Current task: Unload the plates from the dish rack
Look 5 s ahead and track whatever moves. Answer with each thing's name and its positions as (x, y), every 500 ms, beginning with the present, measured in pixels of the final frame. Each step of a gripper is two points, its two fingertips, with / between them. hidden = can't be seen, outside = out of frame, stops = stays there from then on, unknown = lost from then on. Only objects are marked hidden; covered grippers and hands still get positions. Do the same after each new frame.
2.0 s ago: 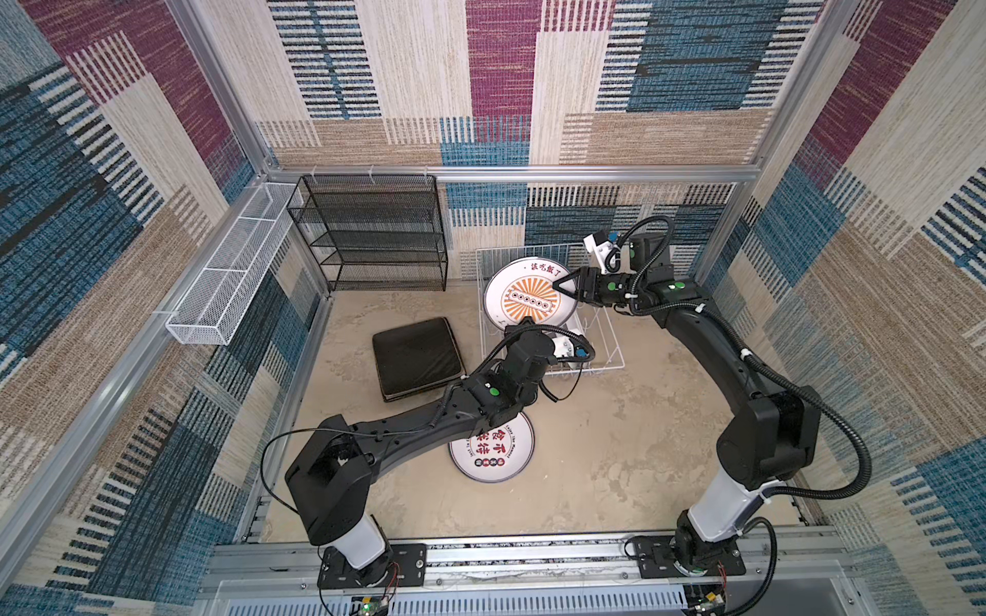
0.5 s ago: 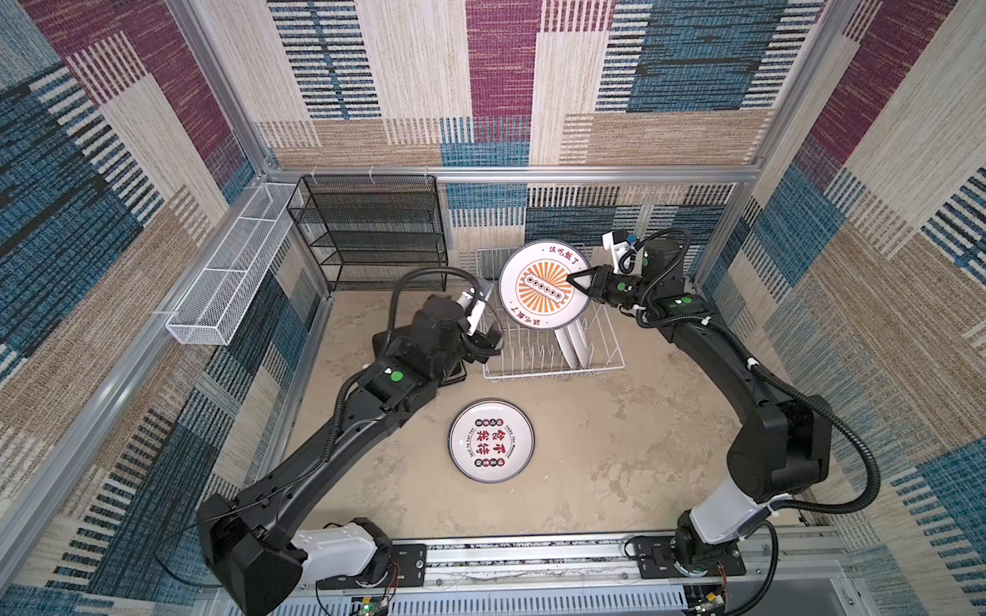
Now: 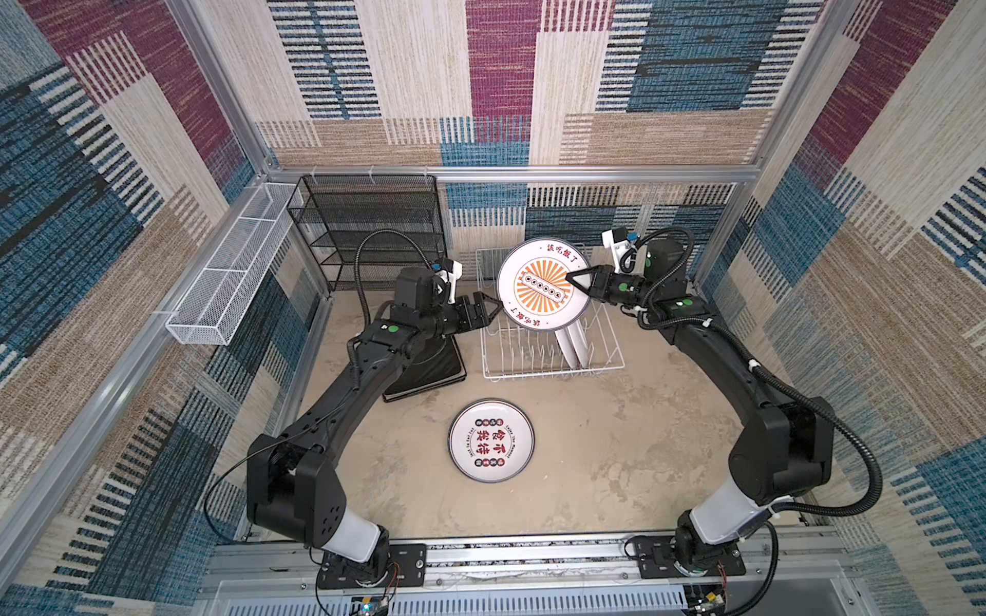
white plate with orange sunburst: (544, 283) (536, 291) (535, 294) (530, 295) (510, 319) (488, 379) (480, 427) (483, 436) stops
robot's left gripper: (475, 313)/(502, 305) (501, 302)/(515, 293) (511, 295)/(514, 292) (509, 293)/(510, 291) (484, 314)/(486, 312) (459, 376)/(462, 374) (452, 432)/(455, 430) (459, 441)/(461, 439) (465, 436)/(467, 434) (462, 438)/(471, 430) (448, 440)/(470, 425)
robot's right gripper: (567, 277)/(568, 278) (559, 282)/(560, 283) (555, 286)/(556, 287) (558, 277)/(567, 282) (571, 305)/(596, 288) (569, 346)/(588, 306) (564, 372)/(578, 327) (564, 389)/(573, 344) stops

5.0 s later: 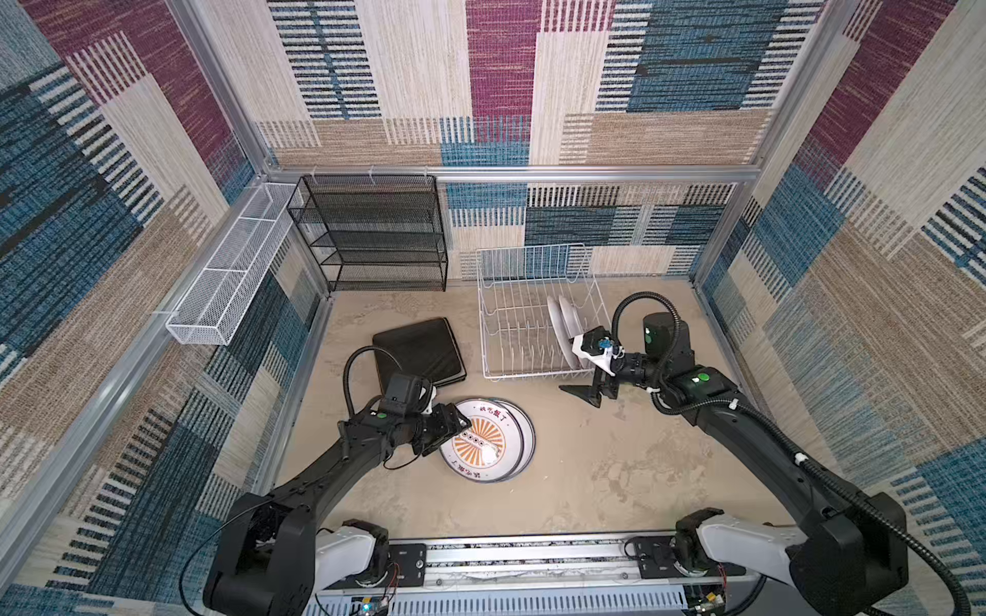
robot's left gripper: (449, 439)/(470, 424) (444, 443)/(467, 428) (447, 439)/(470, 425) (444, 439)/(469, 426) (434, 410)/(461, 399) (464, 341)/(492, 333) (523, 322)/(545, 316) (541, 325)/(557, 320) (552, 325)/(563, 322) (552, 326)/(561, 323) (564, 331)/(566, 330)
robot's right gripper: (560, 387)/(569, 343) (559, 384)/(569, 340) (559, 383)/(570, 340) (559, 382)/(571, 340) (562, 377)/(577, 335) (574, 350)/(602, 317) (594, 327)/(629, 307) stops

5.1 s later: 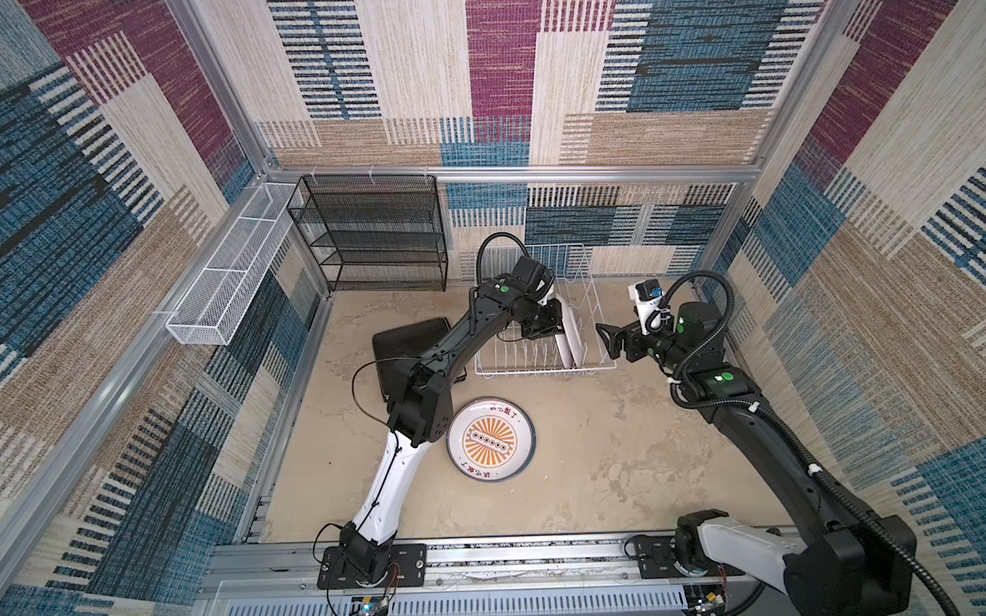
white plate with black motif: (559, 333) (562, 333) (558, 330) (549, 328) (530, 318) (502, 297) (487, 286) (506, 299) (521, 306) (533, 310) (533, 312)
robot's left gripper: (564, 331)/(566, 330) (565, 329)/(567, 328) (560, 326)/(563, 325) (552, 324)/(555, 323) (540, 321)/(542, 320) (512, 304)/(515, 304) (494, 315)/(497, 317) (497, 329)/(498, 331) (511, 332)/(512, 335) (519, 334)/(520, 337) (518, 337)/(518, 340)
robot's right gripper: (598, 326)/(634, 310) (598, 325)/(634, 310) (598, 325)/(635, 310) (599, 324)/(636, 310) (598, 318)/(635, 305) (595, 306)/(631, 296) (583, 283)/(612, 279) (572, 273)/(588, 275) (563, 280)/(577, 285) (556, 295)/(569, 300) (555, 305)/(559, 307)

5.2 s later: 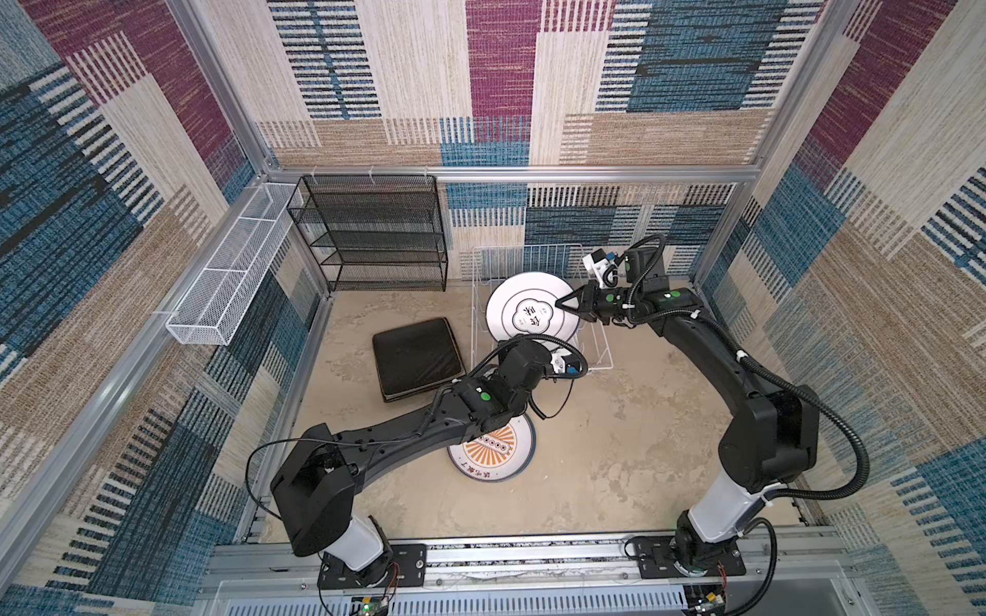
white plate with black motif: (533, 313) (550, 293) (549, 295) (548, 297) (546, 300) (545, 304) (540, 310) (510, 340) (482, 403) (480, 432) (487, 434)
robot's left gripper: (519, 334)/(520, 343) (494, 313)/(516, 353) (451, 303)/(494, 322) (480, 310)/(507, 301) (511, 305)/(523, 294) (521, 302)/(523, 301) (515, 302)/(517, 301) (481, 336)/(483, 334) (453, 401)/(455, 400) (451, 436)/(454, 435) (462, 430)/(465, 428)
robot's right gripper: (556, 305)/(558, 306) (573, 284)/(575, 286) (575, 287)/(577, 288) (574, 287)/(575, 288) (569, 292)/(571, 293) (567, 295)/(568, 296) (571, 287)/(583, 289) (581, 315)/(606, 294) (578, 367)/(594, 323) (575, 388)/(586, 341) (574, 392)/(584, 346)

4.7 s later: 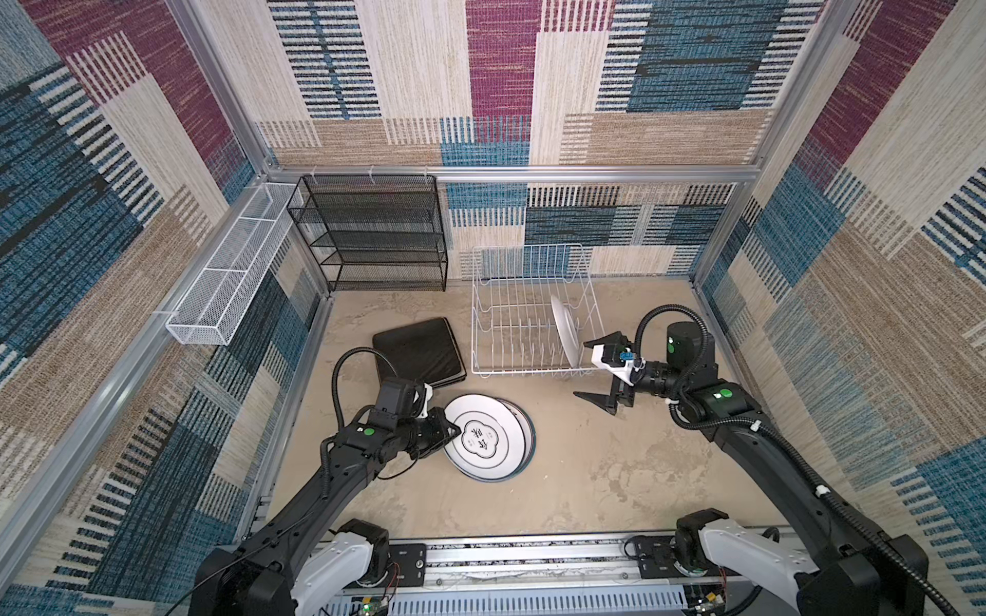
robot's left gripper: (457, 433)/(460, 431) (466, 428)/(468, 427) (467, 433)/(469, 431) (452, 437)/(472, 423) (440, 441)/(463, 427) (444, 436)/(467, 423) (444, 393)/(469, 380) (482, 337)/(511, 328) (537, 316)/(564, 311) (552, 322)/(567, 319) (564, 322)/(568, 321)
robot's right gripper: (574, 392)/(584, 346) (574, 393)/(584, 347) (573, 393)/(583, 347) (572, 392)/(582, 346) (571, 390)/(581, 345) (570, 391)/(580, 346) (571, 387)/(584, 344) (578, 372)/(601, 335) (590, 361)/(620, 329) (592, 352)/(623, 323) (593, 348)/(626, 319)

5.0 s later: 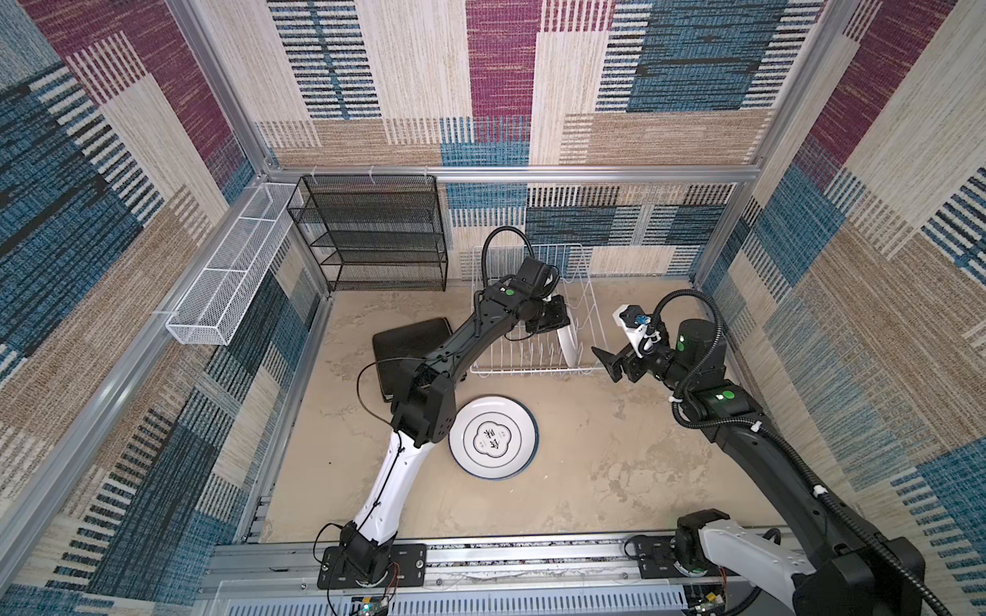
white plate with orange sunburst: (564, 330) (564, 330) (563, 316) (552, 291) (490, 282) (476, 299) (488, 318) (502, 322) (516, 325) (516, 325) (537, 298)
robot's left gripper: (564, 322)/(568, 321) (566, 322)/(569, 321) (567, 310)/(570, 309) (555, 287)/(558, 286) (497, 298)/(501, 299) (474, 320)/(478, 323) (495, 341)/(497, 344) (512, 346)/(513, 350) (517, 348)/(517, 351) (516, 345)/(518, 353) (503, 327)/(532, 365)
robot's right gripper: (593, 348)/(626, 319) (596, 348)/(629, 319) (599, 345)/(635, 318) (601, 309)/(641, 293) (580, 286)/(609, 285) (568, 282)/(591, 285) (551, 284)/(568, 286) (536, 299)/(551, 304) (538, 307)/(542, 310) (540, 309)/(541, 309) (563, 282)/(564, 283)

